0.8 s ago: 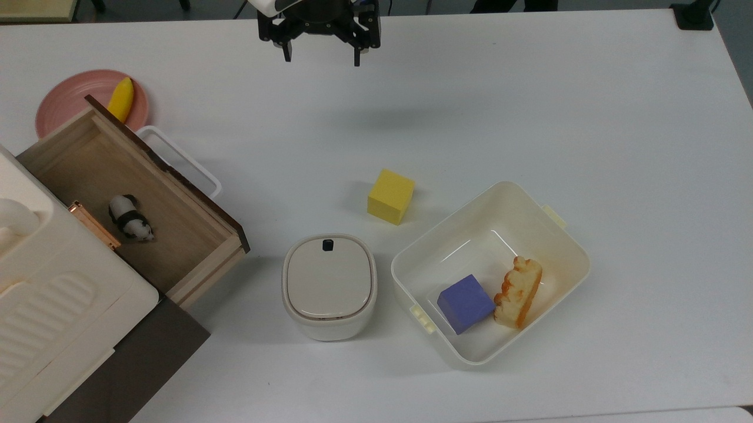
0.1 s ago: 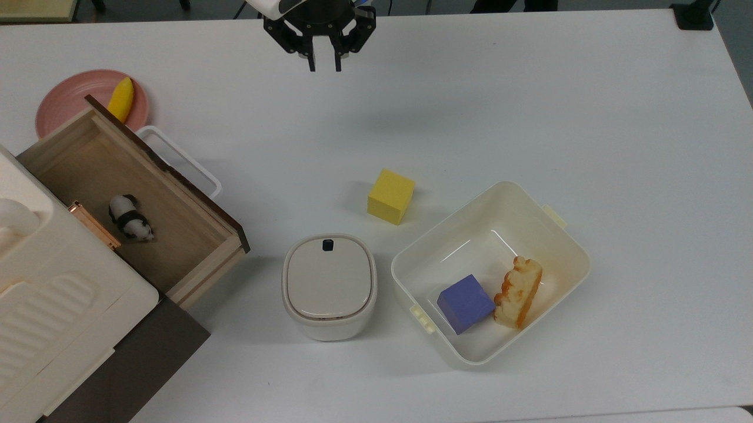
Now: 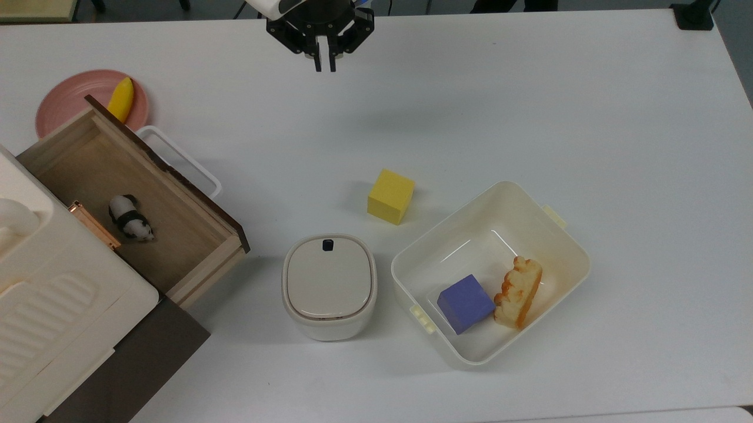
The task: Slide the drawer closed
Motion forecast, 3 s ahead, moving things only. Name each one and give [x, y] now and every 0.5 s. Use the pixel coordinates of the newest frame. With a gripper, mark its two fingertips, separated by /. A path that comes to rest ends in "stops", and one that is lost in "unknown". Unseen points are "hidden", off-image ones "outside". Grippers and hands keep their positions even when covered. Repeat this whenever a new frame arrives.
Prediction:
wooden drawer with white handle: [129, 207] [129, 207] [129, 207] [111, 219] [69, 251] [58, 260] [58, 261]
gripper: [320, 66]/[333, 66] [294, 80]/[302, 80] [239, 134]/[245, 136] [197, 180]/[202, 184] [139, 200]/[143, 204] [118, 204]/[122, 209] [211, 168]/[218, 172]

